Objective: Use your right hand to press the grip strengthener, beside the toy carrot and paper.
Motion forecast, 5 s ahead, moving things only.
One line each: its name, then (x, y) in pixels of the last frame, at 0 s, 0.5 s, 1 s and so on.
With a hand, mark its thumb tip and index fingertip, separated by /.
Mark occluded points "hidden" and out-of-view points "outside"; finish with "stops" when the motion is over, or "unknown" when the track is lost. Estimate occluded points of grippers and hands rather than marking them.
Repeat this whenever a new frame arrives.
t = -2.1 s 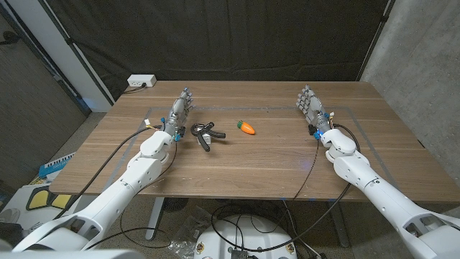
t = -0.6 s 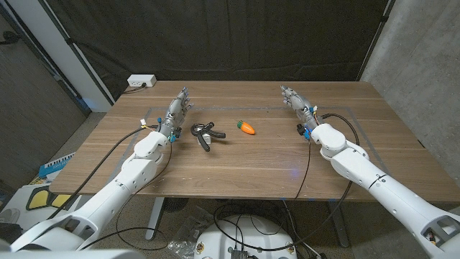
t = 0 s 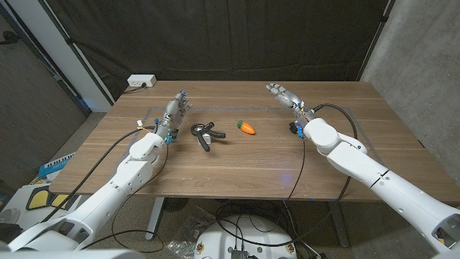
left robot hand: (180, 95)/(183, 89) (179, 95)/(181, 89) (178, 95)/(180, 89) (178, 96)/(180, 89) (177, 96)/(180, 89) (176, 96)/(179, 90) (174, 97)/(177, 91) (172, 98)/(176, 92) (171, 99)/(175, 93) stops
right robot hand: (271, 91)/(270, 84) (254, 93)/(261, 85) (240, 99)/(250, 88) (230, 104)/(241, 87) (220, 108)/(234, 89) (211, 115)/(228, 96) (202, 122)/(223, 104) (198, 127)/(218, 111) (198, 133)/(215, 116) (198, 138)/(211, 122) (196, 141)/(209, 127)

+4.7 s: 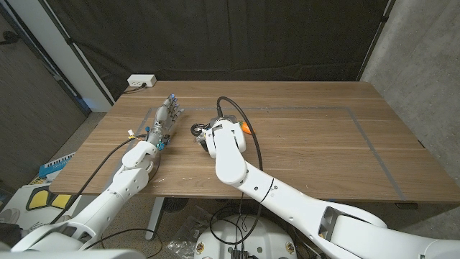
black grip strengthener: (206, 135) (206, 135) (206, 135) hidden hidden (208, 119) (218, 105) (225, 97) (228, 95) (231, 94) (232, 94)
right robot hand: (198, 140)/(210, 124) (194, 142)/(208, 128) (201, 144)/(213, 129) (206, 142)/(219, 128) (206, 138)/(219, 123) (205, 133)/(219, 118) (215, 121)/(228, 107) (222, 114)/(235, 101) (227, 112)/(239, 99) (231, 110)/(242, 97) (230, 112)/(243, 98)

